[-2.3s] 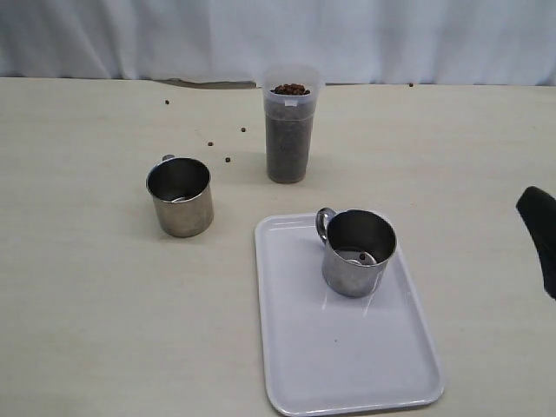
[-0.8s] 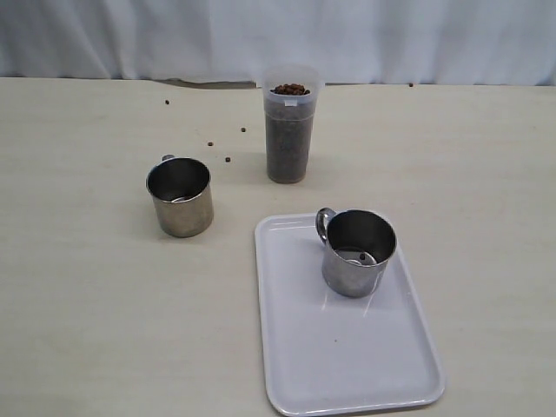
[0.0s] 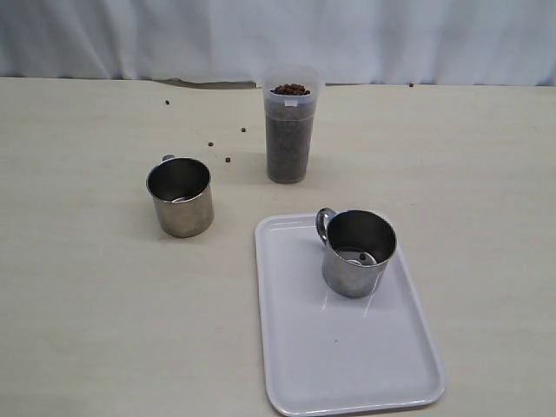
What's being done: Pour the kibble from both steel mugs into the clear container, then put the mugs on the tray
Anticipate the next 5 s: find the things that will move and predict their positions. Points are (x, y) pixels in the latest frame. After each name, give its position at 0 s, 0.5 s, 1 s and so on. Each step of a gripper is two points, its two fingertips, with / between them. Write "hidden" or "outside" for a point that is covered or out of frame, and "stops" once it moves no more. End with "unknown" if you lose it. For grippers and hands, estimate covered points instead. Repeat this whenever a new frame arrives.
robot's left gripper: outside outside outside outside outside outside (69, 220)/(69, 220) (134, 216)/(134, 216) (113, 198)/(133, 221) (137, 187)/(165, 219) (177, 180)/(201, 215)

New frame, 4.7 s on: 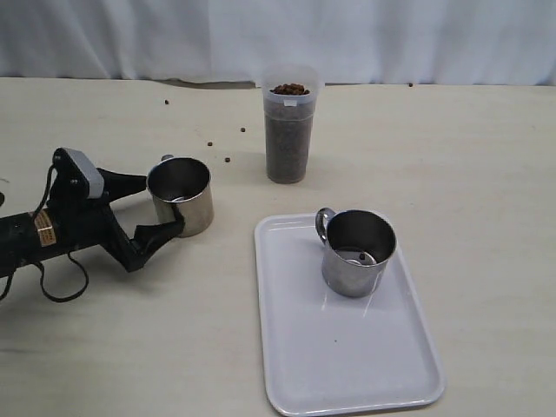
steel mug: (181, 196) (184, 196) (188, 198) (216, 209) (270, 230) (282, 231) (293, 233) (305, 234) (303, 239) stops
steel mug: (356, 251) (356, 251) (356, 251) (356, 251) (356, 251) (361, 253) (367, 254) (372, 255) stops
robot's left gripper: (157, 187)/(182, 220) (191, 177)/(214, 212) (197, 176)/(217, 207) (231, 198)/(238, 239) (291, 213)/(299, 258) (298, 203)/(306, 245) (306, 205)/(314, 247) (325, 217)/(333, 259) (321, 219)/(329, 262) (321, 217)/(330, 262) (308, 215)/(312, 260)

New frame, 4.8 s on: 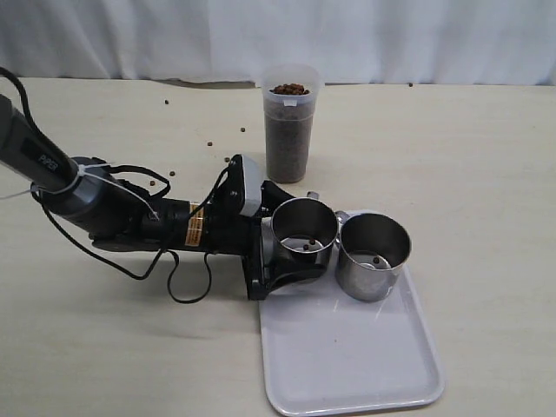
robot's left gripper: (316, 217)/(324, 262) (279, 211)/(280, 253) (204, 160)/(207, 173) (54, 51)/(54, 51) outside outside outside outside outside outside outside

